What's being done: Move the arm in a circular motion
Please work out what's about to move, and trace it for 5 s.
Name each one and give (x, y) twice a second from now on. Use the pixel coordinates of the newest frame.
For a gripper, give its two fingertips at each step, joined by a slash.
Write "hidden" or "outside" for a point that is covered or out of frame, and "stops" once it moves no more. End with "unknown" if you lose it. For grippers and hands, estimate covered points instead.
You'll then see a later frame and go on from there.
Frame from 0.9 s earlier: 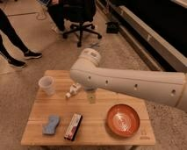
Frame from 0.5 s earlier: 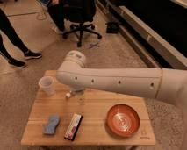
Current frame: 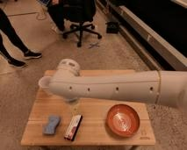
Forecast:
robot's right gripper: (74, 117)/(66, 95) (73, 124)/(62, 101) (79, 133)/(69, 112) (86, 122)/(79, 107) (87, 123)/(82, 108) (98, 120)/(93, 105) (100, 118)/(96, 103) (108, 112)/(105, 98) (121, 109)/(118, 95) (119, 104)/(117, 90) (124, 98)/(121, 84)

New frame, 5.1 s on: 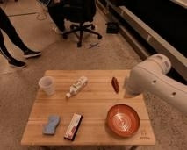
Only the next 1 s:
robot's right gripper: (121, 98)/(119, 84) (116, 97)/(114, 83) (114, 99)/(111, 85)

